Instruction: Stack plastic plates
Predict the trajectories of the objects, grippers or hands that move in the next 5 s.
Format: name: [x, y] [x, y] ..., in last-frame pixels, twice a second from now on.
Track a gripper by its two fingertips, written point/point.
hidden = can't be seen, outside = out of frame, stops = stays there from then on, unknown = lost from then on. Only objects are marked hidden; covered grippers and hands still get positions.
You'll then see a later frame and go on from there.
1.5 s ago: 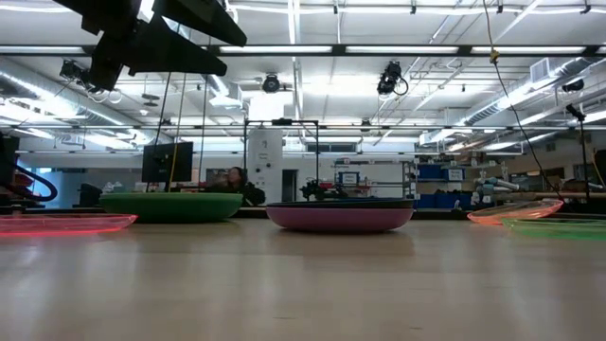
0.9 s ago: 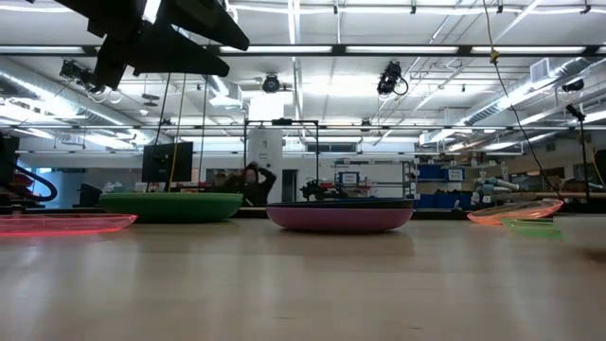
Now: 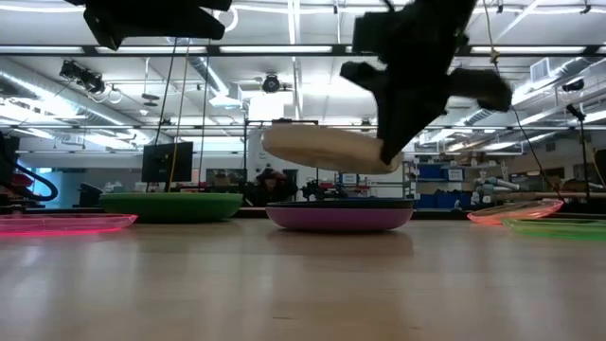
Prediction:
beige plate: [332, 150] [341, 172] [350, 194] [355, 207] [355, 207] [354, 206] [341, 202] [281, 160] hidden hidden hidden
opaque purple-pink plate: [339, 218] [345, 218] [351, 219] [355, 219] [355, 219] [355, 219] [342, 214] [281, 168] [194, 165] [169, 183] [184, 186]
black plate: [340, 210] [346, 210] [352, 210] [356, 211] [356, 211] [355, 212] [342, 208] [281, 164] [193, 161] [169, 179] [184, 182]
robot's left gripper: [223, 33]/[231, 5] [237, 54]/[251, 30] [267, 90]/[286, 73] [340, 147]/[357, 143] [353, 172]/[368, 174] [359, 215]/[374, 230] [355, 220]/[360, 226] [313, 148]/[315, 150] [211, 158]/[214, 160] [218, 182]/[221, 183] [215, 183]/[218, 184]
robot's right gripper: [384, 161]/[383, 160] [387, 200]/[385, 200] [421, 194]/[407, 189] [487, 106]/[472, 106] [526, 132]/[512, 134] [535, 118]/[518, 121] [536, 118]/[519, 121] [548, 147]/[529, 150] [563, 144]/[543, 146] [541, 136]/[524, 139] [573, 131]/[551, 136]

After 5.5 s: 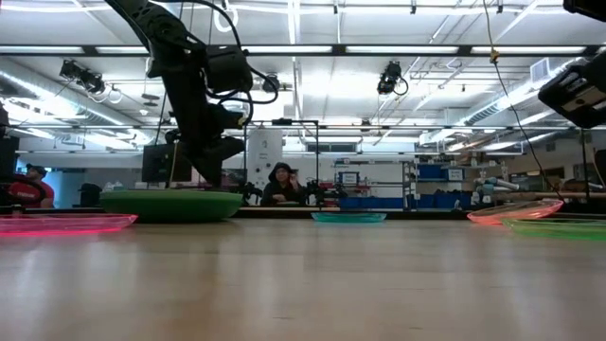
robot's left gripper: [213, 182]/[219, 184] [222, 139]/[232, 141] [267, 61]/[274, 47] outside [276, 84]/[287, 62] [276, 52]/[283, 28] [277, 52]/[282, 33] [277, 43]/[282, 19] [277, 43]/[281, 19] [279, 81]/[282, 58] [311, 153]/[320, 154]
robot's right gripper: outside outside [601, 21]/[569, 37] [486, 117]/[466, 123] [455, 123]/[421, 130] [409, 79]/[391, 91] [390, 99]/[384, 102] [389, 98]/[383, 101] [389, 98]/[383, 101] [389, 98]/[383, 101] [357, 19]/[356, 25]

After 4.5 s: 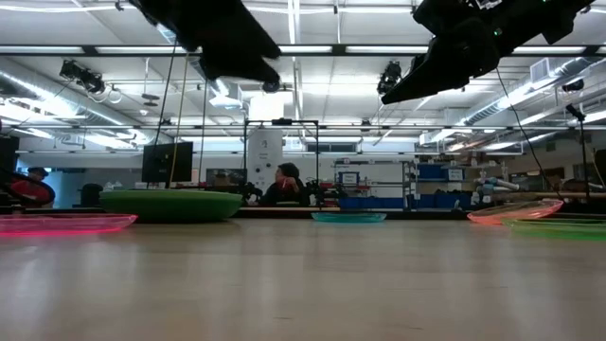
translucent teal plate: [348, 217] [348, 217] [348, 217] [348, 217] [348, 217] [348, 217] [351, 215] [347, 205] [317, 176] [306, 169] [303, 161]
robot's left gripper: [279, 81]/[282, 58] [311, 153]/[320, 154] [314, 178]/[321, 179] [314, 199]/[315, 203] [295, 193]/[298, 195] [252, 133]/[250, 128] [215, 125]/[210, 119] [234, 112]/[231, 108] [261, 118]/[258, 118] [290, 144]/[283, 151] [284, 149]/[281, 151]
robot's right gripper: [389, 98]/[383, 101] [357, 19]/[356, 25] [359, 40]/[362, 58] [363, 42]/[363, 66] [386, 165]/[388, 165] [367, 220]/[365, 208] [349, 229]/[348, 224] [345, 205]/[345, 205] [322, 158]/[322, 158] [317, 151]/[317, 151] [313, 141]/[312, 141]

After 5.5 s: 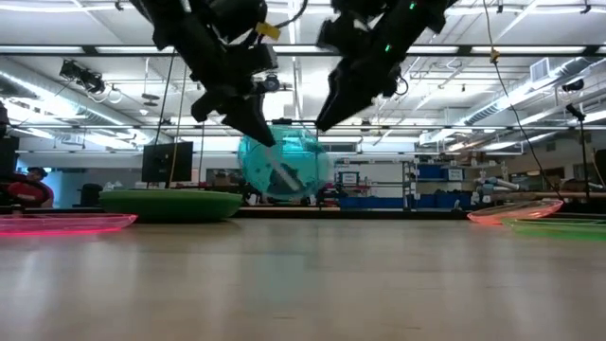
translucent teal plate: [284, 163] [210, 115] [189, 156] [178, 177] [171, 190] hidden hidden hidden hidden hidden hidden
robot's left gripper: [272, 144]/[272, 145] [213, 105]/[213, 106] [188, 149]/[188, 149] [182, 182]/[182, 183] [178, 177]/[180, 185] [198, 145]/[205, 153] [228, 80]/[236, 76] outside [289, 20]/[287, 8] [278, 55]/[278, 42] [270, 19]/outside
robot's right gripper: [320, 126]/[317, 124] [352, 86]/[347, 90] [353, 137]/[350, 136] [361, 144]/[358, 143] [368, 154]/[368, 152] [391, 168]/[388, 165] [418, 188]/[428, 181] [422, 189]/[435, 182] [424, 190]/[436, 183] [391, 177]/[406, 172] [378, 146]/[390, 142]

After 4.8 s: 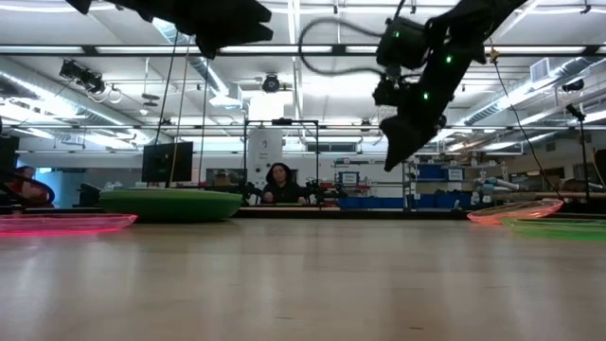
translucent orange plate: [515, 212] [515, 212] [515, 212] [515, 212] [515, 212] [515, 212] [515, 212] [515, 212] [513, 212] [498, 207] [460, 187]
robot's left gripper: [272, 33]/[271, 15] [261, 25]/outside [262, 44]/[259, 14] [250, 47]/[243, 10] [259, 66]/[259, 40] [277, 46]/[279, 24] [264, 25]/[265, 8] outside outside outside [206, 42]/[207, 38]
robot's right gripper: [387, 168]/[400, 160] [395, 161]/[405, 155] [447, 179]/[457, 169] [434, 186]/[445, 179] [442, 218]/[451, 209] [444, 215]/[454, 206] [469, 219]/[480, 209] [506, 216]/[514, 207] [537, 220]/[531, 210] [532, 220]/[529, 218] [480, 172]/[480, 172]

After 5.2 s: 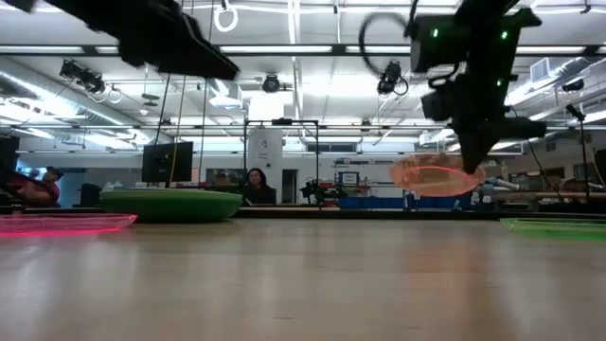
translucent orange plate: [438, 175] [402, 150] [404, 145] [408, 152] [359, 128] [345, 153] [274, 135] [204, 116] [166, 141] [168, 174] [169, 177]
robot's left gripper: [238, 70]/[237, 74] [314, 101]/[314, 108] [351, 97]/[346, 97] [363, 95]/[359, 85] [363, 119]/[360, 113] [351, 125]/[351, 125] [313, 130]/[313, 130] [211, 92]/[212, 92] [191, 148]/[191, 149] [192, 171]/[192, 171] [190, 161]/[194, 169]
robot's right gripper: [469, 171]/[469, 170] [441, 133]/[441, 133] [444, 120]/[444, 121] [460, 136]/[459, 136] [404, 112]/[403, 112] [395, 110]/[388, 114] [399, 45]/[388, 59] [377, 120]/[373, 121] [387, 115]/[382, 117] [395, 109]/[387, 112] [406, 120]/[395, 125]

